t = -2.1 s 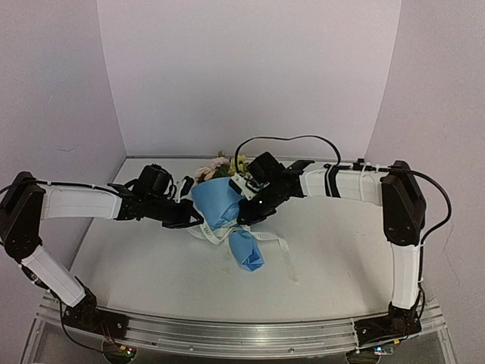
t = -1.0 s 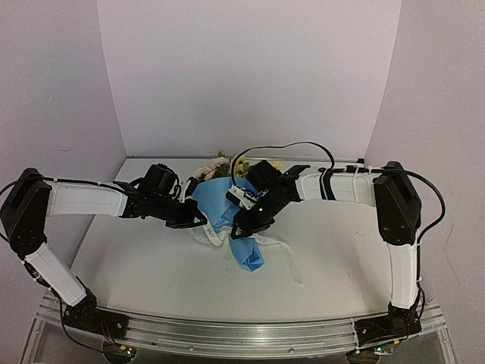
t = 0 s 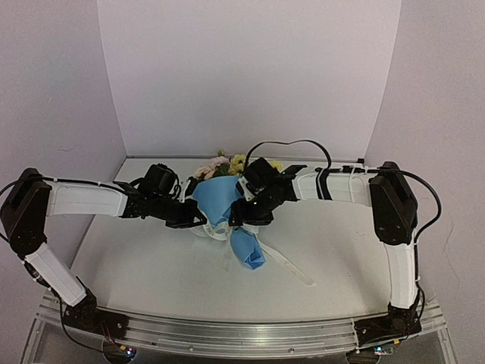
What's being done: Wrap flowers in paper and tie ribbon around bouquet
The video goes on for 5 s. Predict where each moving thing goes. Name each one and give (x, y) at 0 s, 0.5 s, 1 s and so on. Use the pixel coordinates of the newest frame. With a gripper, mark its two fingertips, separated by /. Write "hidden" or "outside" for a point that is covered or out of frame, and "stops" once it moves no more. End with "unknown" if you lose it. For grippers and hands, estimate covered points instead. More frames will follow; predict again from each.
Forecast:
left gripper: (207, 220)/(206, 223) (207, 220)/(206, 223) (206, 222)/(206, 224) (205, 224)/(205, 226) (205, 226)/(204, 228) (205, 226)/(204, 229) (205, 226)/(204, 229) (203, 225)/(203, 228) (209, 223)/(208, 226) (216, 220)/(215, 223) (224, 217)/(223, 220)
right gripper: (229, 223)/(233, 226) (227, 218)/(231, 221) (228, 216)/(231, 219) (229, 216)/(233, 219) (231, 216)/(235, 219) (235, 214)/(238, 217) (242, 212)/(245, 216) (255, 215)/(258, 218) (257, 210)/(260, 213) (256, 203)/(259, 206) (255, 196)/(258, 200)

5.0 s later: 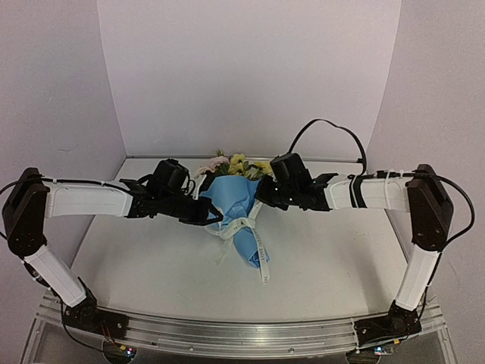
left gripper: (223, 217)/(222, 220) (238, 216)/(237, 219) (254, 215)/(253, 218) (269, 215)/(268, 218) (281, 210)/(280, 213) (285, 202)/(284, 205) (283, 209)/(281, 212) (271, 219)/(269, 222) (247, 228)/(246, 232) (233, 236)/(231, 240) (230, 237)/(228, 241)
right gripper: (255, 196)/(258, 200) (259, 187)/(267, 196) (264, 177)/(277, 192) (268, 167)/(287, 187) (285, 181)/(305, 199) (287, 197)/(306, 210) (288, 203)/(306, 215) (277, 208)/(295, 217) (267, 215)/(285, 224) (267, 223)/(284, 231) (266, 227)/(281, 235)

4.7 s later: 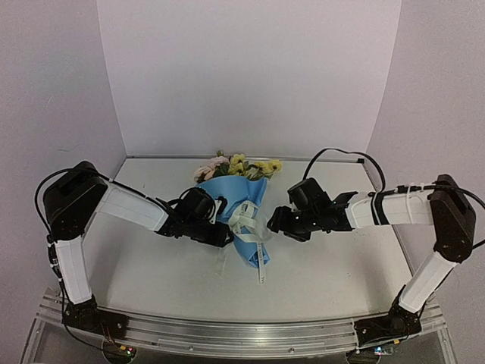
cream printed ribbon: (248, 231) (247, 232) (246, 233) (244, 234) (243, 235) (242, 236) stops
left gripper: (234, 236)/(232, 240) (227, 237)/(225, 241) (222, 240)/(220, 244) (218, 246)/(216, 249) (213, 252)/(211, 255) (210, 254)/(209, 257) (205, 259)/(203, 262) (205, 259)/(204, 262) (204, 259)/(203, 262) (208, 249)/(206, 253) (232, 215)/(230, 219)
right gripper: (267, 225)/(283, 233) (265, 229)/(278, 237) (263, 233)/(275, 241) (262, 238)/(274, 246) (264, 242)/(273, 251) (263, 241)/(270, 248) (270, 231)/(274, 236) (261, 237)/(270, 246) (260, 239)/(265, 245) (266, 234)/(269, 238) (270, 238)/(272, 241)

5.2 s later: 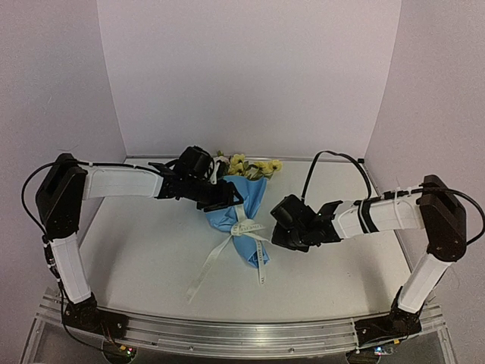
left gripper: (243, 199)/(242, 203) (250, 204)/(249, 207) (243, 207)/(241, 210) (235, 210)/(233, 213) (222, 215)/(220, 218) (209, 221)/(208, 224) (206, 219)/(205, 222) (204, 217)/(202, 220) (208, 213)/(200, 219) (208, 212)/(201, 217) (218, 222)/(215, 226)
right gripper: (271, 240)/(274, 243) (271, 241)/(274, 244) (270, 233)/(272, 236) (269, 226)/(271, 229) (272, 222)/(273, 225) (273, 222)/(274, 226) (275, 225)/(277, 229) (276, 227)/(277, 232) (272, 230)/(274, 234) stops

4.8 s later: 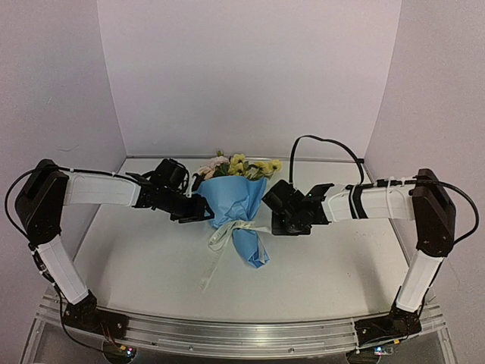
left gripper: (214, 215)/(211, 218) (222, 231)/(218, 234) (221, 233)/(220, 236) (216, 231)/(214, 234) (211, 224)/(210, 228) (212, 218)/(210, 222) (206, 217)/(195, 223) (212, 230)/(203, 241) (219, 228)/(212, 241) (219, 233)/(215, 241) (214, 235)/(212, 239)
right gripper: (271, 230)/(273, 234) (270, 230)/(271, 235) (269, 231)/(271, 235) (270, 230)/(271, 234) (270, 229)/(271, 234) (268, 226)/(270, 230) (262, 221)/(264, 225) stops

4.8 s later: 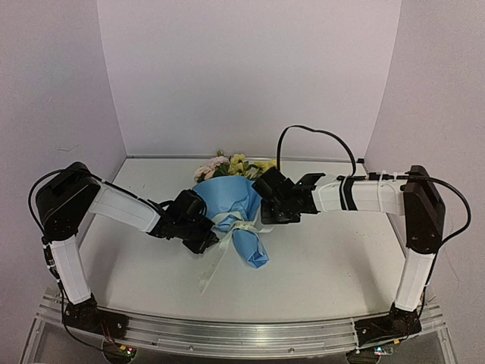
left gripper: (218, 237)/(217, 242) (205, 229)/(203, 233) (193, 222)/(190, 226) (185, 220)/(183, 223) (179, 218)/(177, 221) (181, 217)/(180, 221) (184, 217)/(184, 221) (187, 219)/(185, 223) (191, 222)/(185, 227) (198, 225)/(187, 230) (203, 229)/(191, 235)
right gripper: (261, 219)/(263, 224) (264, 216)/(266, 220) (267, 214)/(269, 217) (271, 218)/(272, 221) (273, 221)/(276, 224) (266, 220)/(275, 222) (248, 234)/(259, 239) (248, 241)/(255, 244) (253, 243)/(256, 246) (261, 247)/(263, 250) (269, 254)/(271, 257)

